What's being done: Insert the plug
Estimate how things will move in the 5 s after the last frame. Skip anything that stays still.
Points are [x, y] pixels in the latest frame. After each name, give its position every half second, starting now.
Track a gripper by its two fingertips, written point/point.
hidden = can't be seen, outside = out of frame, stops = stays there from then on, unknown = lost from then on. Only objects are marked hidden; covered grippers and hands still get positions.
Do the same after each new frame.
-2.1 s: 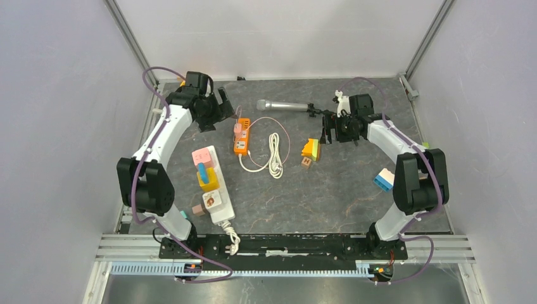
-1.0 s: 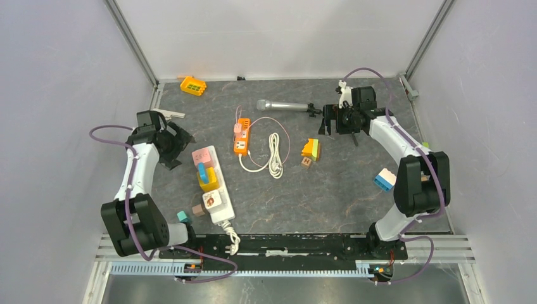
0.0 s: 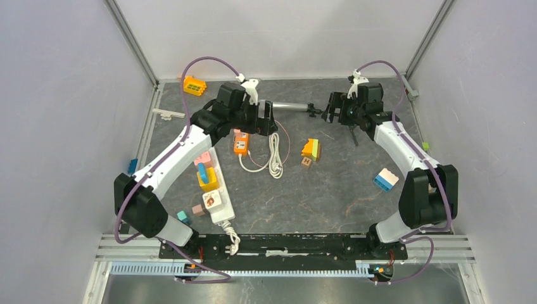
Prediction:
robot's left gripper: [256, 124]/[277, 128] [236, 125]/[257, 124] [222, 136]/[236, 122] [221, 126]/[234, 112] [215, 127]/[231, 115] [177, 149]/[197, 135] [168, 182]/[187, 164] [176, 207]/[193, 186] [175, 217]/[187, 199] [168, 216]/[180, 197] [162, 204]/[176, 186]
robot's right gripper: [323, 116]/[344, 117] [330, 127]/[352, 126] [333, 127]/[356, 125] [306, 150]/[323, 135] [313, 151]/[330, 135] [314, 148]/[333, 133] [323, 150]/[345, 141] [319, 133]/[342, 129] [309, 137]/[330, 134] [307, 138]/[328, 138] [315, 141]/[336, 147]

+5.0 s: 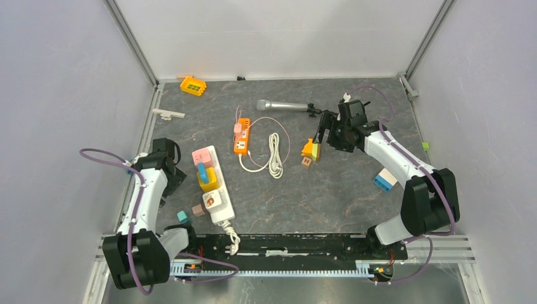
robot's left gripper: [162, 204]/[176, 186] [168, 205]/[182, 188] [169, 207]/[183, 192] [170, 204]/[185, 191] [169, 200]/[185, 185] [170, 218]/[184, 201] [167, 221]/[181, 206] [171, 219]/[186, 203] [178, 214]/[184, 209] [176, 179]/[176, 178] [163, 173]/[174, 163]
robot's right gripper: [315, 141]/[336, 147] [321, 150]/[343, 156] [330, 152]/[352, 160] [337, 140]/[361, 147] [334, 134]/[358, 140] [329, 134]/[351, 140] [329, 145]/[351, 150] [329, 145]/[351, 150] [329, 141]/[350, 147] [330, 139]/[352, 143] [326, 138]/[348, 141]

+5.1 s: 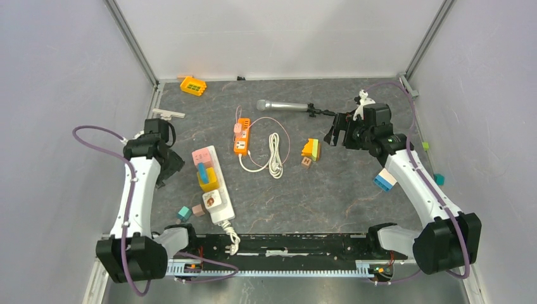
teal plug adapter: [184, 213] [185, 213] [176, 211] [178, 208] [178, 207] [178, 207] [178, 207] [178, 206] [181, 183] [191, 133] [209, 107]
robot's left gripper: [163, 184]/[177, 171] [180, 215]/[190, 201] [187, 214]/[189, 211] [183, 164]/[183, 164] [205, 116]/[205, 116] [173, 172]/[186, 155] [167, 205]/[183, 188] [174, 213]/[184, 203] [177, 203]/[185, 194] [184, 133]/[191, 124] [206, 111]/[210, 104]
robot's right gripper: [325, 138]/[347, 141] [325, 139]/[347, 140] [324, 141]/[346, 141] [324, 137]/[346, 137] [317, 126]/[337, 123] [318, 129]/[338, 126] [318, 145]/[338, 142] [319, 141]/[339, 139] [319, 140]/[339, 138] [308, 104]/[327, 101] [260, 106]/[272, 90]

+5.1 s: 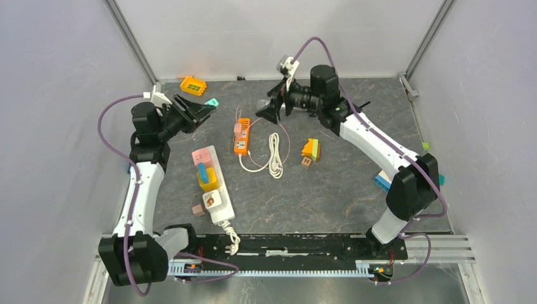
teal plug adapter: [211, 103] [234, 128] [243, 139] [243, 142] [244, 144] hidden hidden hidden hidden hidden [278, 129]
orange power strip: [242, 136] [242, 136] [242, 136] [242, 136] [242, 136] [242, 136] [243, 136] [245, 135] [247, 134] [260, 136] [272, 137]
coiled white cable: [274, 156] [274, 156] [274, 156] [274, 156] [274, 156] [274, 156] [274, 156] [274, 156] [274, 156] [286, 159] [298, 162]
robot's left gripper: [209, 113]/[214, 107] [233, 141]/[239, 136] [237, 146]/[243, 142] [239, 147]/[245, 143] [225, 142]/[241, 136] [226, 137]/[241, 129] [240, 140]/[254, 131] [263, 151]/[275, 140] [244, 140]/[260, 131] [241, 147]/[256, 138] [266, 151]/[279, 143]
robot's right gripper: [256, 113]/[266, 94] [242, 144]/[242, 115] [242, 149]/[240, 129] [238, 146]/[238, 140] [244, 145]/[245, 138] [267, 127]/[271, 122] [280, 128]/[284, 124] [278, 123]/[282, 119] stops

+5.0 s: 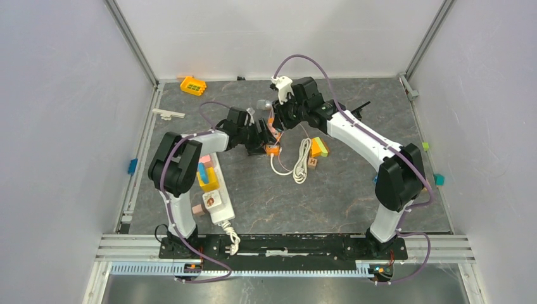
teal plug adapter: [278, 129] [273, 136] [276, 143] [275, 144] [273, 143] [273, 143] hidden hidden hidden hidden [268, 143]
robot's left gripper: [266, 151]/[278, 143] [255, 152]/[269, 145] [242, 149]/[259, 143] [238, 151]/[255, 145] [233, 157]/[250, 151] [232, 162]/[249, 155] [231, 161]/[247, 154] [231, 160]/[247, 153] [230, 160]/[246, 153] [223, 147]/[240, 139] [203, 126]/[220, 115]
robot's right gripper: [275, 124]/[279, 120] [270, 132]/[275, 131] [274, 141]/[280, 141] [274, 139]/[279, 140] [271, 139]/[276, 140] [274, 136]/[279, 137] [270, 138]/[276, 138] [268, 138]/[274, 138] [268, 141]/[274, 141] [262, 149]/[283, 144] [268, 115]/[293, 110]

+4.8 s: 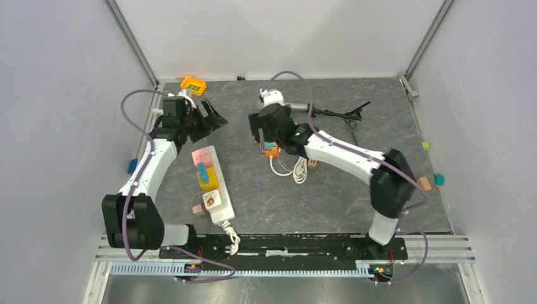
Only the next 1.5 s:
robot's left gripper: [210, 132]/[226, 122] [188, 127]/[207, 117] [186, 154]/[207, 149] [192, 147]/[212, 145]
robot's right gripper: [257, 131]/[280, 125] [328, 120]/[354, 121] [361, 160]/[387, 163] [359, 163]/[383, 164]

